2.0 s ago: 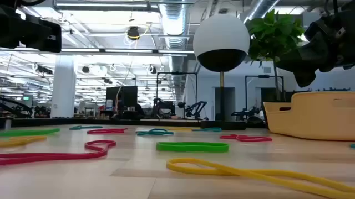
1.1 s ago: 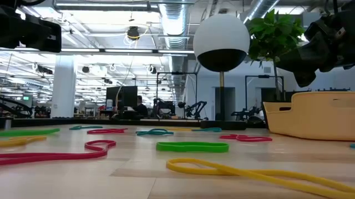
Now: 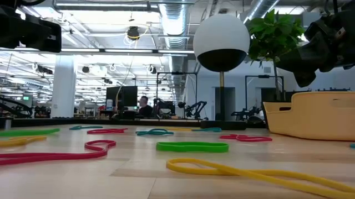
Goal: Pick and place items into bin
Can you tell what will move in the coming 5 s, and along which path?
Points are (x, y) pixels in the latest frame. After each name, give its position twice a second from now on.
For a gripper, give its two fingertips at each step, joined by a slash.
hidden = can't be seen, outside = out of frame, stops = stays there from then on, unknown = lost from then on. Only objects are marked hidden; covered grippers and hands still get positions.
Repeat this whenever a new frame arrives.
robot's left gripper: (47, 34)/(33, 30) (47, 34)/(33, 30) (47, 34)/(33, 30) (48, 32)/(34, 29) (49, 32)/(35, 27) (54, 8)/(41, 2) (57, 8)/(45, 1) (57, 7)/outside (57, 5)/outside stops
robot's right gripper: (279, 61)/(275, 67) (279, 61)/(275, 67) (279, 61)/(275, 67) (279, 61)/(275, 67) (279, 61)/(275, 67) (273, 49)/(270, 54) outside/(259, 7) outside outside outside outside

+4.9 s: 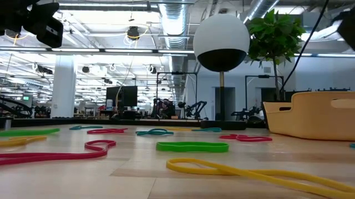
teal rubber band: (353, 146) (353, 146) (351, 145) (350, 145) (349, 145) (332, 75) (318, 70) hidden hidden hidden hidden
robot's left gripper: (57, 6)/outside (57, 5)/outside (57, 5)/outside (57, 6)/outside (57, 6)/outside (57, 6)/outside (57, 6)/outside (58, 6)/outside (58, 6)/outside (57, 6)/outside (77, 18)/(73, 11)
robot's right gripper: outside outside outside outside outside outside (313, 56)/(313, 56) (308, 94)/(308, 94) (303, 104)/(304, 102) (287, 90)/(289, 88) (223, 81)/(225, 81)

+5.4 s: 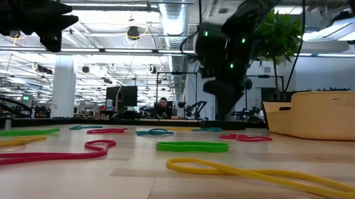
teal rubber band: (207, 130) (222, 114) (237, 99) (252, 83) (282, 83) (300, 83) hidden hidden hidden hidden hidden
robot's left gripper: (77, 18)/(72, 11) (77, 21)/(72, 14) (77, 22)/(72, 15) (77, 28)/(72, 21) (77, 28)/(72, 21) (77, 28)/(72, 21) (77, 28)/(72, 21) (77, 28)/(72, 21) (77, 28)/(73, 19) (84, 20)/(84, 14) (86, 51)/(88, 48)
robot's right gripper: (220, 118)/(223, 116) (212, 131)/(215, 130) (214, 131)/(214, 130) (252, 78)/(252, 78) (287, 60)/(287, 59) (305, 93)/(305, 92) (301, 113)/(304, 109) (293, 94)/(297, 91) (288, 48)/(291, 50) outside/(301, 2) outside

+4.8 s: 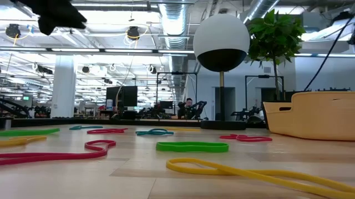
teal rubber band: (86, 128) (86, 128) (86, 128) (86, 128) (108, 107) (161, 56) (201, 26) (214, 28) (214, 30) (214, 32) (215, 34)
robot's left gripper: (86, 31)/(87, 26) (80, 86)/(83, 85) (78, 114)/(83, 114) (79, 128)/(85, 128) (88, 127)/(88, 127) (170, 33)/(170, 33) (196, 24)/(196, 24) (211, 24)/(211, 24) (211, 25)/(211, 25) (209, 29)/(209, 29) (208, 33)/(208, 33)
robot's right gripper: outside (301, 20)/(298, 26) (297, 31)/(296, 37) (297, 31)/(296, 37) (297, 31)/(296, 37) (297, 31)/(296, 37) (297, 37)/(296, 43) (279, 16)/(277, 25) (241, 31)/(242, 46) (214, 18)/(214, 34) (210, 35)/(210, 36)

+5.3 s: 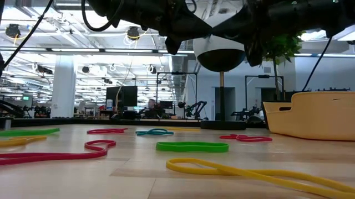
teal rubber band: (216, 35) (246, 44) (279, 75) hidden hidden hidden hidden hidden hidden hidden hidden
teal rubber band: (155, 132) (155, 132) (155, 132) (155, 132) (155, 132) (155, 132) (155, 132) (155, 132) (155, 131) (159, 125) (182, 85)
robot's left gripper: (207, 31)/(208, 29) (193, 10)/(193, 4) outside outside outside outside (87, 66)/(86, 61) (127, 62)/(126, 56) (162, 113)/(164, 113) (162, 135)/(163, 135) (204, 51)/(204, 51)
robot's right gripper: (211, 32)/(211, 33) (245, 34)/(245, 34) (284, 77)/(284, 77) (296, 110)/(296, 110) (296, 118)/(300, 118) (273, 55)/(276, 58) (282, 27)/(283, 31) (267, 38)/(269, 42) (266, 27)/(267, 32) (265, 29)/(266, 34) (239, 55)/(241, 56)

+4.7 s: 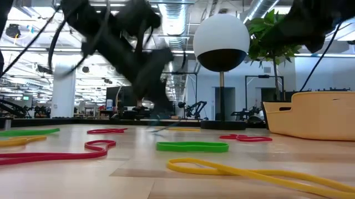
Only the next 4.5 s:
teal rubber band: (164, 119) (194, 63) (200, 54) (204, 58) (213, 61) (222, 63) (247, 58) hidden hidden hidden
robot's left gripper: (178, 108)/(178, 108) (208, 41)/(208, 41) (205, 42)/(205, 42) (206, 42)/(206, 42) (211, 30)/(211, 30) (210, 35)/(210, 32) (196, 57)/(196, 53) (202, 36)/(203, 31) (203, 38)/(204, 35) (188, 16)/(188, 12)
robot's right gripper: (260, 43)/(261, 46) (223, 37)/(224, 41) (217, 50)/(217, 53) (215, 44)/(215, 48) (215, 45)/(215, 48) (216, 55)/(216, 55) (245, 45)/(245, 45) (282, 70)/(282, 70) (304, 95)/(304, 95) (298, 98)/(303, 96)

